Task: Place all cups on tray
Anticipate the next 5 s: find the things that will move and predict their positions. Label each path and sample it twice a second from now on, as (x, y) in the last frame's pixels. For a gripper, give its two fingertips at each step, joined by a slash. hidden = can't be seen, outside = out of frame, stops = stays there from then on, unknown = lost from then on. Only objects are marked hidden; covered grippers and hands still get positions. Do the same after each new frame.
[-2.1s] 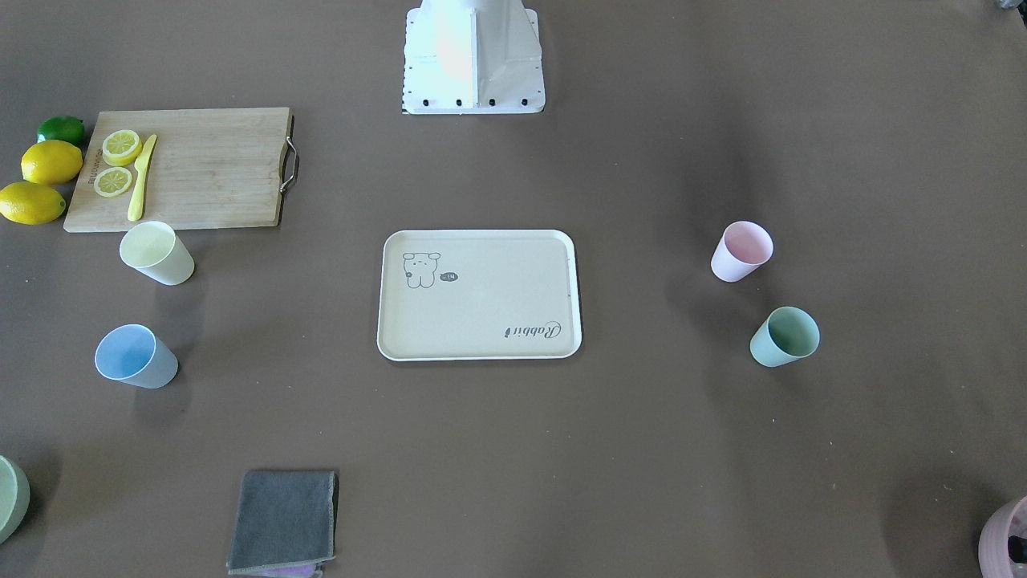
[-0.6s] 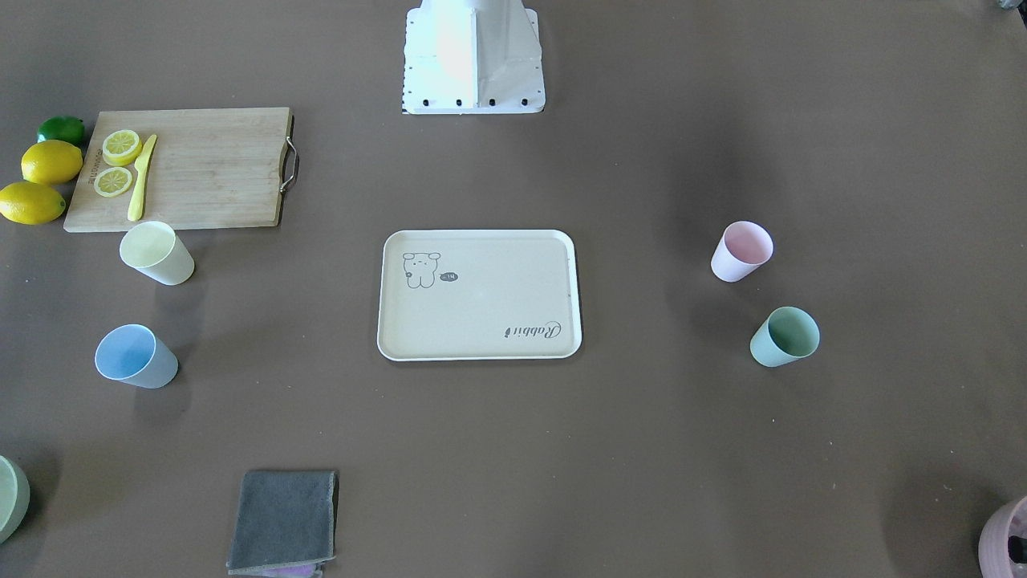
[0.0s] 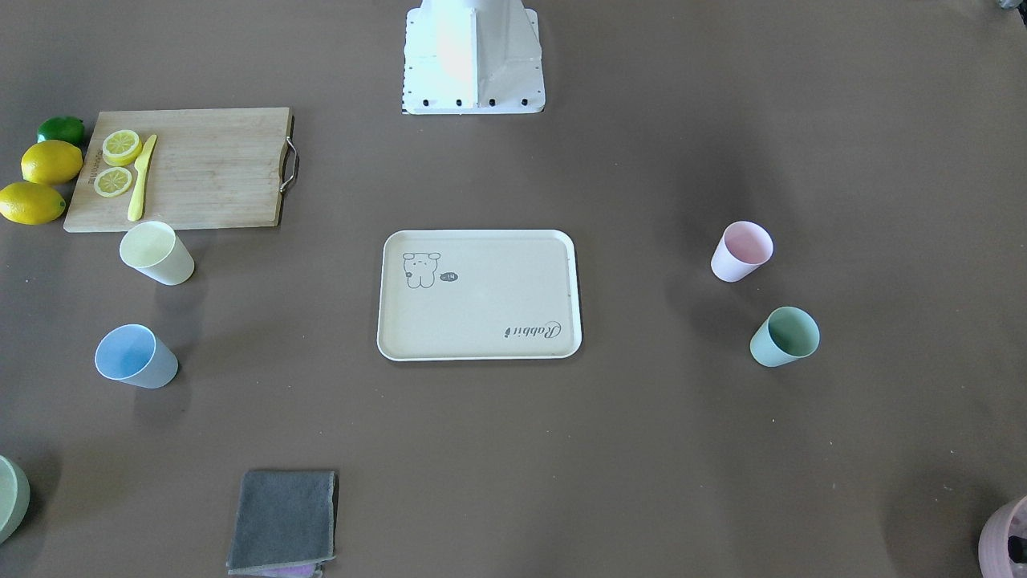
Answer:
pink cup: (741, 252) (741, 252) (741, 252) (741, 252) (741, 252) (741, 252) (722, 246) (645, 245) (573, 240) (546, 233) (546, 233)
robot's left gripper: outside outside (966, 243)/(916, 224) (871, 249)/(823, 239) (803, 252)/(758, 244) (773, 253)/(755, 250) (750, 247)/(749, 247) (675, 252)/(674, 251) (588, 237)/(586, 237) (569, 231)/(568, 231) (574, 227)/(558, 226)
robot's right gripper: outside outside outside (62, 246)/outside stops

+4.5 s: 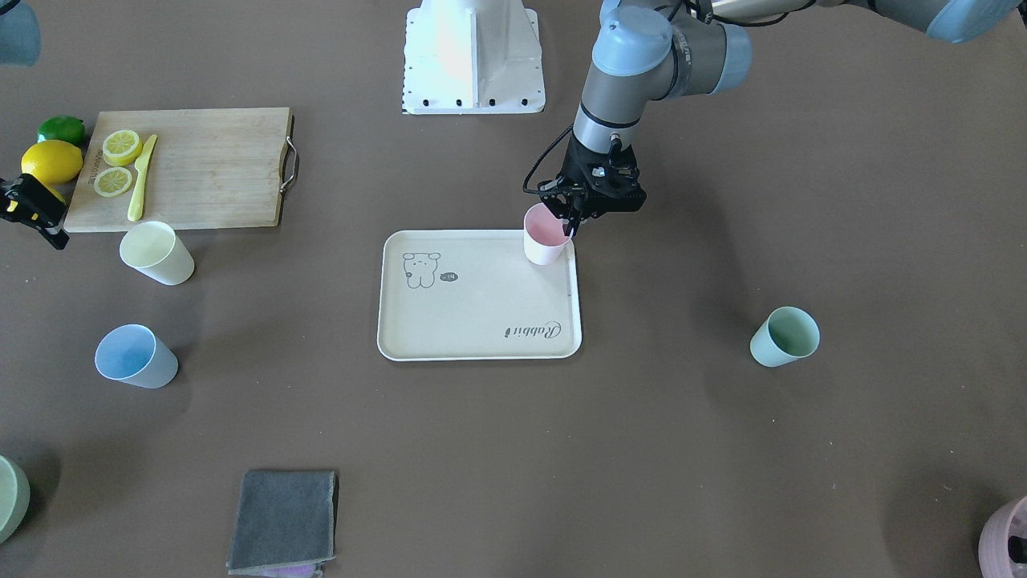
pale yellow cup: (156, 252) (156, 252) (156, 252) (156, 252) (156, 251) (210, 258) (300, 253) (391, 235) (411, 234) stops
robot's left gripper: (570, 232)/(568, 232) (572, 227)/(559, 226) (646, 245)/(594, 241) (674, 252)/(614, 246) (676, 253)/(616, 247) (689, 257)/(628, 252) (761, 270)/(697, 262) (782, 273)/(718, 265) (783, 274)/(719, 266) (786, 276)/(722, 268) (831, 293)/(766, 286)
robot's right gripper: (63, 245)/outside (66, 245)/outside (103, 248)/(38, 247) (140, 241)/(83, 241) (140, 251)/(114, 250) (174, 262)/(172, 262) (288, 259)/(286, 259) (382, 230)/(380, 230) (402, 227)/(399, 227) (413, 237)/(365, 235) (343, 266)/(280, 266)

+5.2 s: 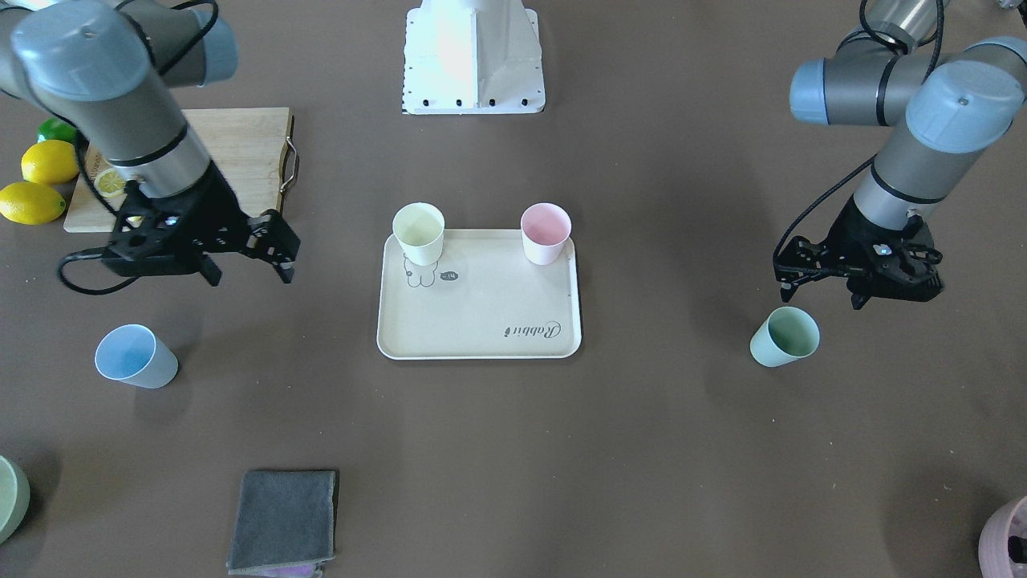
green cup: (785, 337) (785, 337) (780, 336) (762, 334) (694, 324) (620, 313) (567, 304) (554, 301) stops
robot's left gripper: (849, 304)/(784, 296) (862, 344)/(799, 335) (837, 359)/(793, 351) (787, 341)/(783, 340) (741, 335)/(739, 334) (629, 317)/(627, 317) (580, 303)/(578, 303) (578, 301)/(566, 301) (641, 296)/(581, 291) (685, 303)/(621, 296) (690, 305)/(627, 297)
robot's right gripper: (294, 278)/(227, 280) (149, 290)/(75, 301) (131, 291)/(55, 302) (125, 291)/(50, 301) (105, 295)/(29, 306) (65, 312)/outside (55, 329)/outside (56, 333)/outside (76, 334)/(7, 345) (124, 349)/(71, 355) (129, 363)/(112, 365)

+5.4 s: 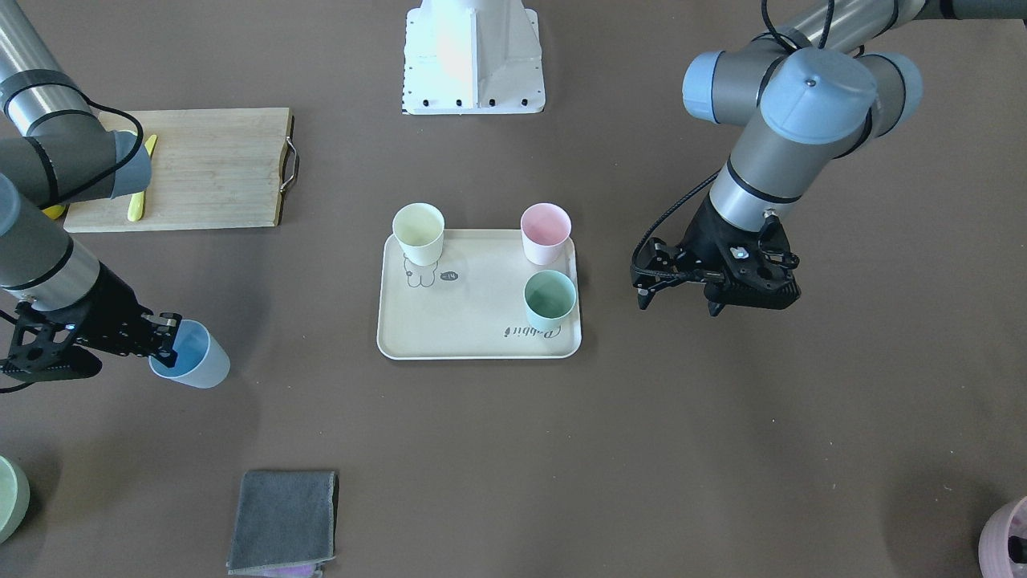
blue cup: (189, 353) (325, 325) (417, 307) stops
robot's left gripper: (708, 310)/(643, 303) (802, 326)/(735, 314) (834, 328)/(766, 314) (840, 328)/(772, 315) (975, 314)/(904, 300) outside outside outside outside outside outside
robot's right gripper: (171, 361)/(169, 362) (322, 338)/(320, 338) (410, 306)/(402, 305) (421, 305)/(372, 302) (258, 318)/(186, 322) (52, 301)/outside outside outside outside outside outside

